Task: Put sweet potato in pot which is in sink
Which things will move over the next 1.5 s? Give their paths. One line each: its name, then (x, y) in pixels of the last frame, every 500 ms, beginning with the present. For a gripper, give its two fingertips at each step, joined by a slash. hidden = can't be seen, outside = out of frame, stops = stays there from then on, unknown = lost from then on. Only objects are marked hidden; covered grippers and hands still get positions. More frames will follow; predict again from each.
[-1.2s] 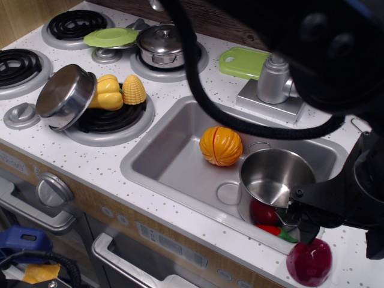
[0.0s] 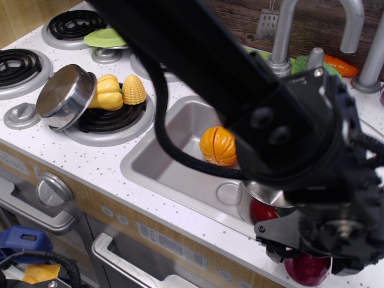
dark purple sweet potato: (308, 263) (310, 254) (301, 224) (299, 183)
black robot gripper: (277, 260)/(343, 274) (281, 255)/(339, 270) (272, 222)/(328, 241) (275, 180)/(324, 202)

